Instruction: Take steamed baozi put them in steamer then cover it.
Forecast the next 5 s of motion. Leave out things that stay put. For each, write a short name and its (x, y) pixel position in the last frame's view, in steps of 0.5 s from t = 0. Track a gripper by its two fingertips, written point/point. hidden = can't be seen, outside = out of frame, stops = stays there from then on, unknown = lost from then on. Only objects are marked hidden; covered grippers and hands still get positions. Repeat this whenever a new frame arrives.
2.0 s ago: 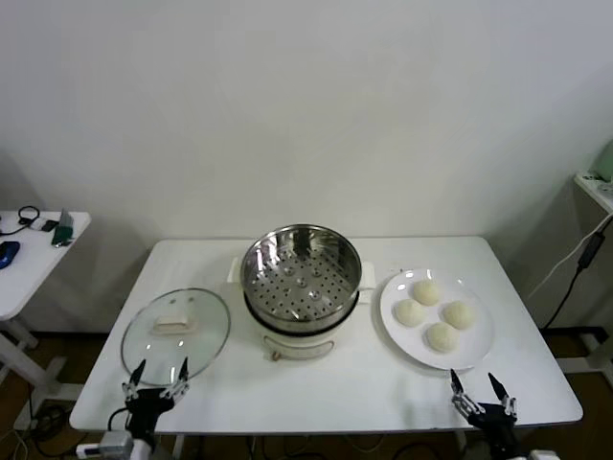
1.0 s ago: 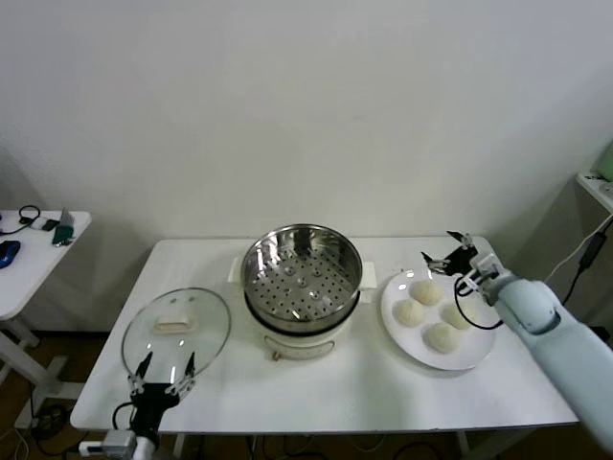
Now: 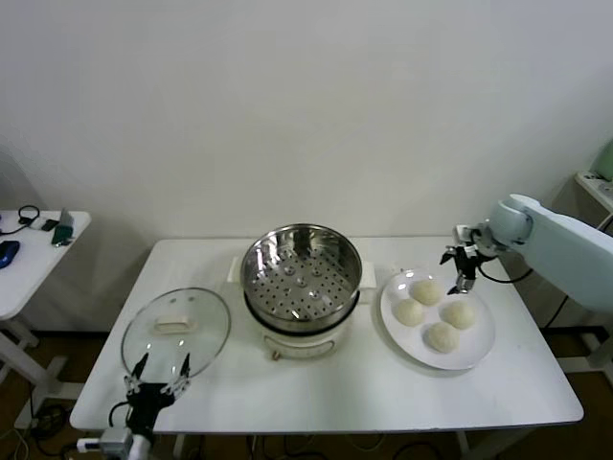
white steamed baozi: (426, 292) (426, 292) (425, 292) (419, 287) (392, 260) (365, 233) (339, 216) (315, 242) (306, 257) stops
robot's right gripper: (444, 268)/(452, 298) (434, 273)/(441, 301) (428, 274)/(435, 301) (428, 279)/(435, 304) (425, 275)/(431, 296) (386, 207)/(401, 228) (312, 218)/(340, 230) (297, 245)/(324, 250) (298, 253)/(323, 258) (292, 250)/(324, 258) (336, 213)/(363, 237)

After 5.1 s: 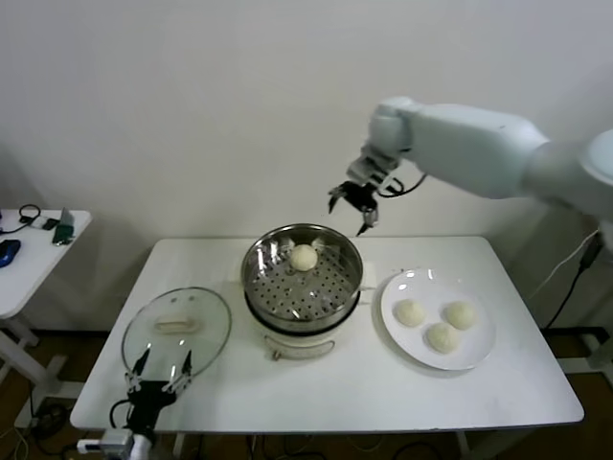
white steamed baozi: (409, 312) (409, 312) (409, 312) (409, 312) (409, 312) (409, 308) (401, 252) (332, 227) (289, 255) (280, 267) (277, 272)
robot's right gripper: (358, 210)/(383, 236) (422, 259)/(435, 291) (423, 285)/(432, 316) (417, 292)/(425, 323) (413, 297)/(419, 326) (414, 297)/(419, 319) (405, 232)/(411, 255) (321, 210)/(330, 236) (286, 250)/(295, 274) (276, 262)/(285, 286) (274, 259)/(285, 290)

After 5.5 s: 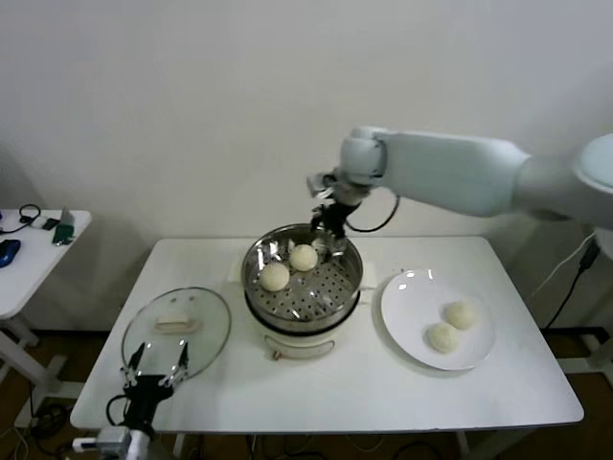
white steamed baozi: (442, 336) (442, 336) (442, 336) (442, 336) (442, 336) (437, 325) (402, 314) (359, 305) (316, 295) (304, 303) (301, 304)
robot's left gripper: (146, 341)/(187, 341) (145, 340)/(187, 339) (144, 344)/(185, 343) (144, 345)/(186, 345) (143, 345)/(185, 344) (142, 343)/(184, 343) (145, 339)/(187, 339) (139, 337)/(182, 337) (134, 339)/(178, 339) stops
robot's right gripper: (332, 229)/(344, 261) (428, 265)/(442, 297) (453, 304)/(466, 338) (450, 318)/(461, 352) (443, 322)/(453, 352) (437, 315)/(446, 340) (407, 240)/(423, 263) (322, 236)/(350, 253) (299, 287)/(329, 294) (295, 302)/(324, 307) (286, 294)/(323, 301)

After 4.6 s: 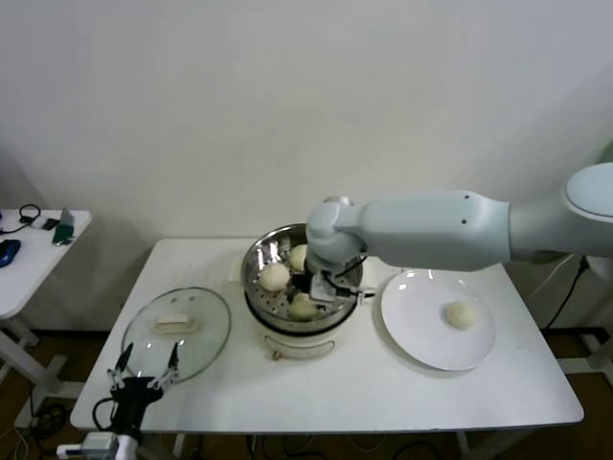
white steamed baozi: (459, 314) (459, 314) (459, 314) (459, 314) (459, 314) (459, 314) (427, 294) (386, 268) (346, 242) (335, 262) (330, 278)
robot's left gripper: (134, 341)/(178, 340) (134, 338)/(178, 338) (141, 334)/(185, 333) (147, 332)/(189, 332) (144, 339)/(186, 339) (144, 342)/(187, 342) (143, 342)/(186, 342) (144, 341)/(187, 341) (137, 338)/(180, 337) (130, 339)/(174, 338) (130, 338)/(174, 337)
robot's right gripper: (294, 302)/(322, 307) (292, 287)/(329, 296) (388, 236)/(417, 265) (471, 270)/(489, 304) (478, 291)/(490, 322) (463, 300)/(473, 327) (460, 296)/(467, 319) (413, 221)/(420, 246) (346, 219)/(355, 245) (339, 252)/(348, 276) (333, 268)/(343, 292)

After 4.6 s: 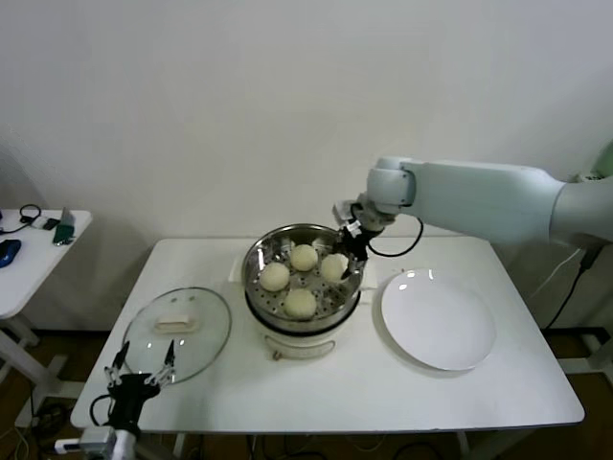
white steamed baozi: (334, 268) (329, 280) stops
robot's left gripper: (130, 339)/(174, 338) (130, 338)/(174, 337) (130, 337)/(174, 335) (134, 332)/(178, 331) (130, 324)/(175, 324) (124, 314)/(171, 318) (121, 307)/(165, 320) (121, 304)/(151, 323) (152, 311)/(169, 332) (162, 305)/(174, 325) (161, 298)/(170, 318)
robot's right gripper: (337, 258)/(347, 282) (332, 267)/(342, 292) (333, 249)/(344, 281) (336, 178)/(327, 211) (424, 157)/(395, 178) (481, 216)/(447, 224) (500, 296)/(463, 298) (489, 346)/(451, 344) (474, 357)/(436, 355) (476, 362)/(438, 361) (478, 365)/(439, 363)

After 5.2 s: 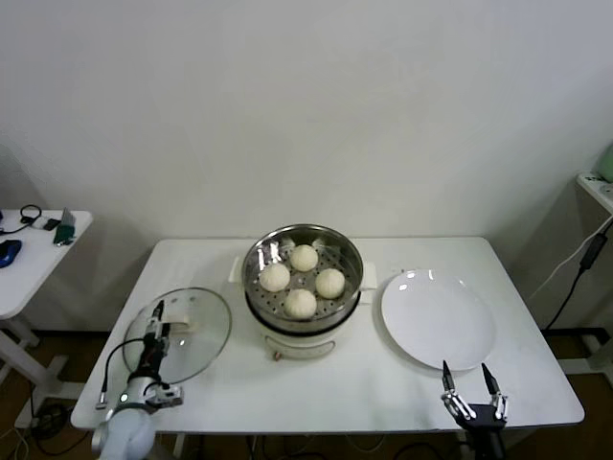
glass lid with white handle: (176, 336) (175, 335) (165, 322) (158, 286) (208, 260) (270, 261) (303, 269) stops
robot's left gripper: (162, 299)/(169, 316) (167, 305)/(169, 310) (158, 296)/(159, 298) (130, 253)/(132, 255) (185, 224)/(187, 226) (255, 222)/(256, 225) (294, 229)/(294, 232) (299, 234)/(300, 237) (295, 235)/(296, 238) stops

